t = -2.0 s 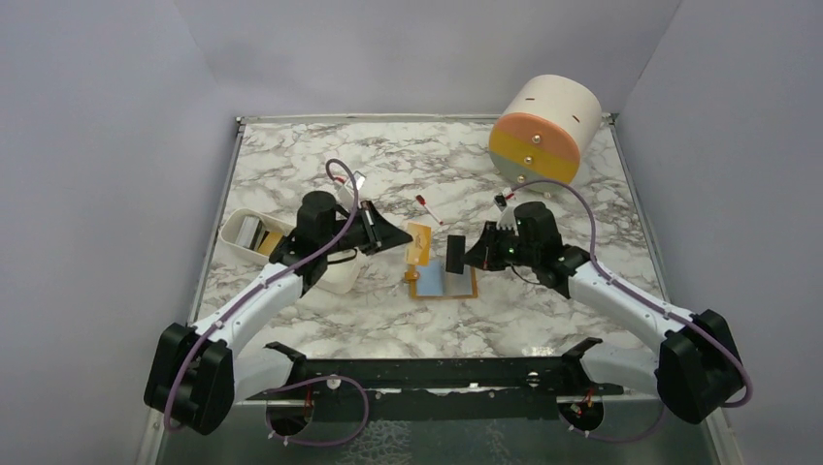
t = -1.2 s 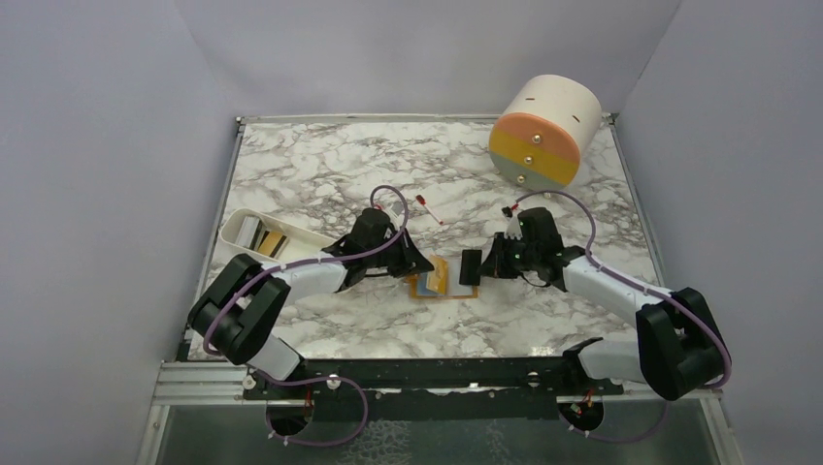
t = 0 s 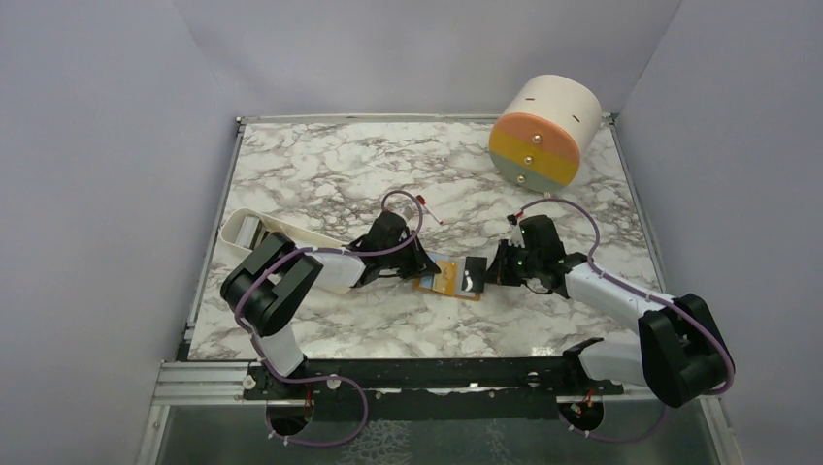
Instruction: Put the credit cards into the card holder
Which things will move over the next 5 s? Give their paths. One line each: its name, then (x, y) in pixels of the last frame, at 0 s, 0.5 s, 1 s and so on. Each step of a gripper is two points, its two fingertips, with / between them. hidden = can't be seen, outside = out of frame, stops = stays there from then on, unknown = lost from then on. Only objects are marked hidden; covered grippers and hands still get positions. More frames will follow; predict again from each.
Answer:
orange credit card: (445, 276) (446, 274) (447, 271) (449, 274) (451, 276) (458, 278) (461, 279) (463, 278) (464, 276) (466, 279) (468, 282)
black credit card: (475, 274) (476, 274) (477, 274) (479, 274) (481, 275) (489, 275) (498, 275) (502, 279) (505, 284) stops
orange folding card holder: (449, 276) (449, 276) (450, 276) (453, 277) (455, 279) (460, 280) (464, 280) (465, 280) (467, 280) (469, 282) (473, 285)
robot's left gripper: (439, 270)/(439, 270) (443, 263)/(443, 263) (442, 265)/(442, 265) (447, 268)/(447, 268) (447, 270)/(447, 270) (456, 272)/(456, 272) (456, 271)/(456, 271) (456, 271)/(456, 271) (459, 269)/(459, 269) (460, 270)/(460, 270) (464, 274)/(464, 274)
robot's right gripper: (484, 278)/(485, 278) (486, 278)/(488, 278) (487, 278)/(489, 278) (491, 279)/(492, 280) (492, 279)/(493, 280) (493, 281)/(494, 281) (503, 278)/(504, 278) (513, 279)/(514, 280) (512, 285)/(513, 286) stops

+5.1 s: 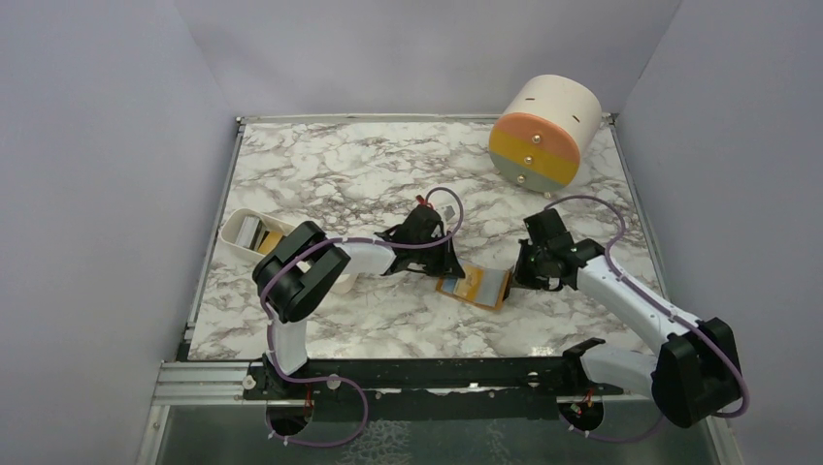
black credit card: (509, 285) (512, 289) (516, 293) (508, 287) (498, 280) (494, 278) (496, 282) (495, 283) (493, 286) stops
orange folding card holder: (473, 285) (476, 288) (478, 290) (472, 289) (463, 287) (459, 285) (459, 285) stops
robot's right gripper: (511, 283)/(512, 283) (517, 282)/(518, 282) (521, 292)/(523, 292) (504, 286)/(505, 286) (494, 278)/(496, 278) (490, 276)/(492, 276) (491, 281)/(493, 282) (498, 281)/(499, 282) (500, 287)/(501, 287) stops

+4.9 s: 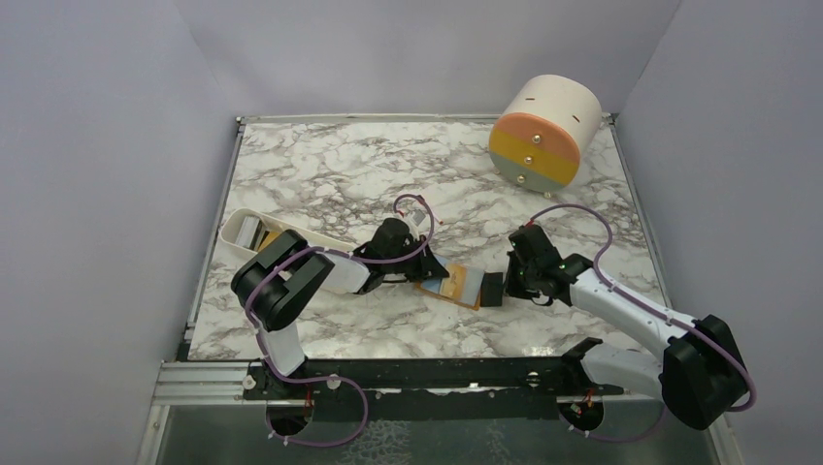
orange credit card: (453, 283) (459, 284) (464, 286) stops

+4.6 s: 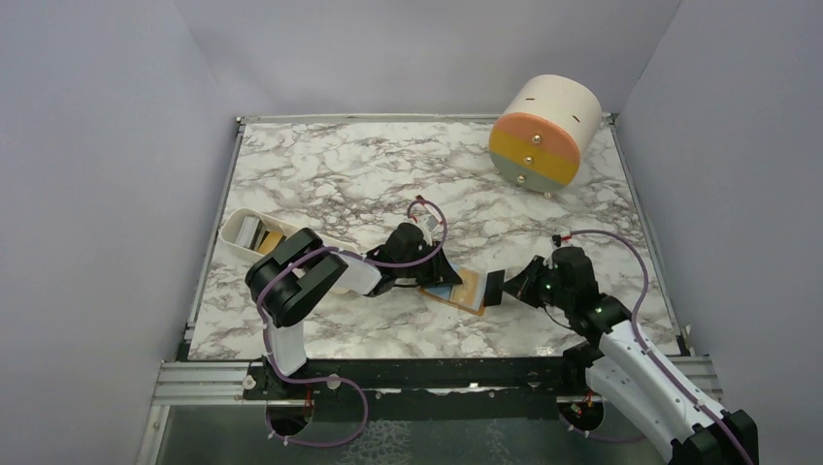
orange credit card: (467, 288) (469, 290) (469, 290) (470, 290) (471, 291) (473, 289) (476, 289) (477, 289) (478, 289) (485, 289) (487, 290)
black credit card: (494, 288) (492, 291) (491, 291) (495, 277) (475, 277) (465, 284) (462, 289) (462, 289) (460, 285) (457, 289) (453, 292)
robot's left gripper: (457, 281)/(461, 280) (457, 283)/(463, 282) (462, 284)/(469, 284) (448, 271)/(462, 272) (422, 268)/(438, 272) (417, 279)/(427, 281) (420, 281)/(422, 281) (422, 280)/(423, 280) (424, 280)/(425, 281) (431, 286)/(432, 286) (432, 288)/(433, 288)
robot's right gripper: (502, 286)/(503, 286) (501, 289)/(502, 290) (501, 289)/(502, 290) (505, 275)/(506, 275) (482, 273)/(483, 273) (474, 281)/(474, 281) (470, 287)/(470, 287) (469, 286)/(470, 286) (470, 282)/(471, 283) (467, 287)/(468, 287) (459, 287)/(465, 289)

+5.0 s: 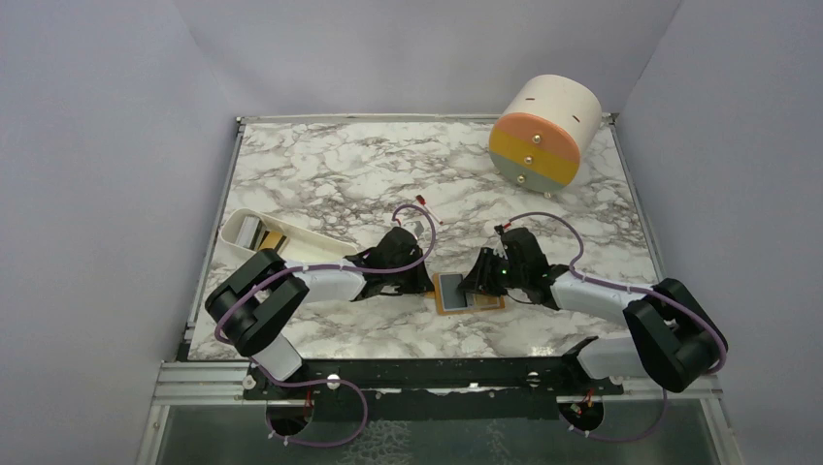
orange credit card: (487, 290) (481, 292) (481, 292) (480, 292) (475, 290) (468, 288) hidden hidden hidden hidden hidden
orange folding card holder: (468, 292) (464, 292) (464, 292) (462, 292) (458, 289) (452, 288) stops
robot's right gripper: (459, 286)/(466, 288) (468, 279)/(491, 284) (472, 289)/(502, 296) (468, 288)/(495, 296) (464, 283)/(488, 291) (454, 276)/(471, 282) (445, 283)/(459, 288) stops

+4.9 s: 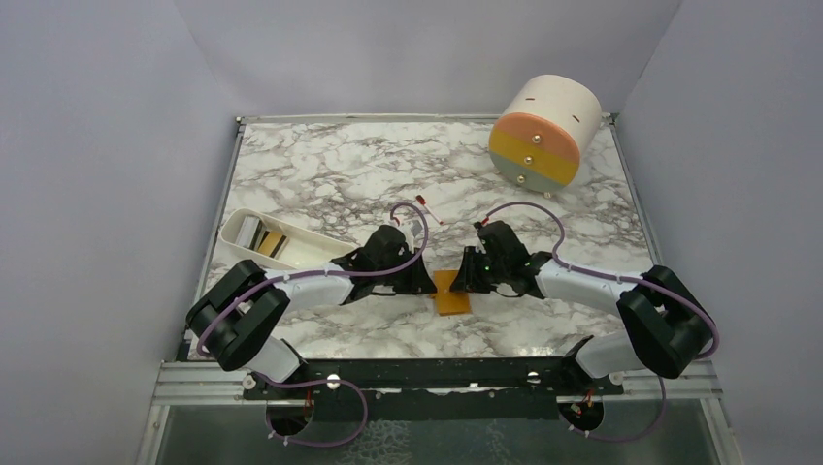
robot's left gripper: (435, 289)/(437, 289) (428, 287)/(434, 287) (426, 284)/(442, 286) (419, 286)/(426, 287) (417, 287)/(422, 288) (417, 283)/(435, 286) (420, 283)/(435, 287) (411, 285)/(418, 287) (412, 287)/(415, 288) (418, 290)/(420, 290) (435, 283)/(435, 283)

